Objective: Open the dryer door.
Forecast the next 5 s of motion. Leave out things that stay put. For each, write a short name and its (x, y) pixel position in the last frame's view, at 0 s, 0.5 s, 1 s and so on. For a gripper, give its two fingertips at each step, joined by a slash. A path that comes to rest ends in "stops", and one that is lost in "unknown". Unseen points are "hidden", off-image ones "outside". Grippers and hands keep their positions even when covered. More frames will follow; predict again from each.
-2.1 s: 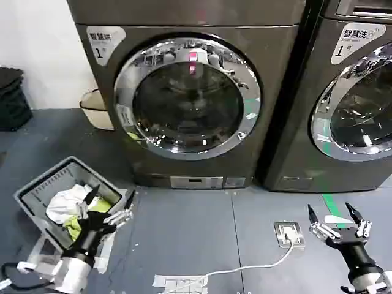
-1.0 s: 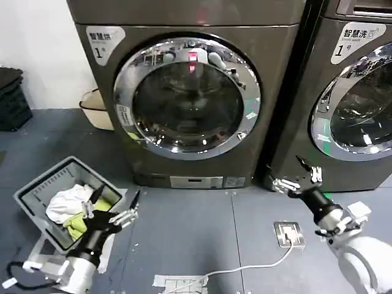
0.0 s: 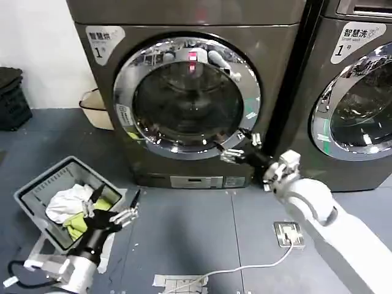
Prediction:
right gripper: (214, 142)/(239, 128) (193, 137)/(217, 122) (174, 132)/(198, 117) (158, 128)/(182, 112) (143, 123)/(168, 108) (135, 122)/(159, 109) (127, 125)/(149, 110) (117, 127)/(138, 110) (119, 127)/(139, 111) (121, 130)/(141, 113) (111, 138)/(133, 119)

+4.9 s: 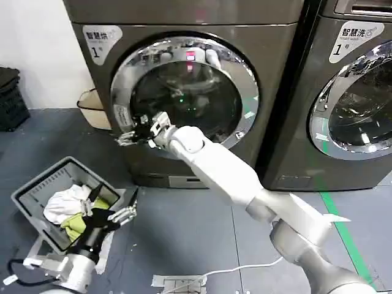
round chrome-rimmed dryer door: (185, 99) (185, 106) (184, 113) (189, 124) (197, 140) (205, 146) (213, 151) (244, 160) (277, 165) (298, 165) (316, 164)
left gripper: (103, 182)/(138, 187) (94, 178)/(129, 183) (86, 174)/(121, 179) (86, 166)/(119, 172) (92, 155)/(122, 162) (124, 148)/(149, 172) (160, 154)/(178, 189) (196, 154)/(213, 185) (227, 150)/(244, 179) (251, 145)/(268, 173) (264, 140)/(281, 169)
right gripper: (111, 135)/(133, 116) (113, 151)/(133, 128) (115, 168)/(132, 139) (130, 194)/(142, 156) (153, 225)/(159, 176) (217, 197)/(226, 160) (271, 181)/(290, 151) (373, 194)/(391, 171) outside outside outside

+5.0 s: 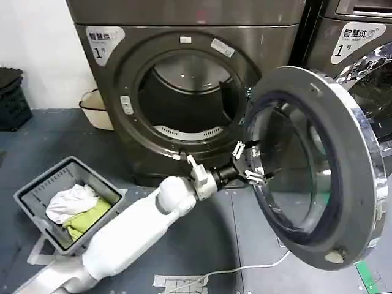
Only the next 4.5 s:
round chrome-rimmed dryer door: (316, 164) (323, 160) (328, 154) (331, 148) (330, 140) stops
left gripper: (264, 140)/(281, 169) (265, 135)/(284, 164) (273, 132)/(295, 160) (280, 129)/(303, 156) (265, 136)/(287, 162) (190, 148)/(215, 164) (122, 163)/(150, 169) (65, 184)/(96, 179) (60, 199)/(89, 189) (61, 200)/(89, 189)

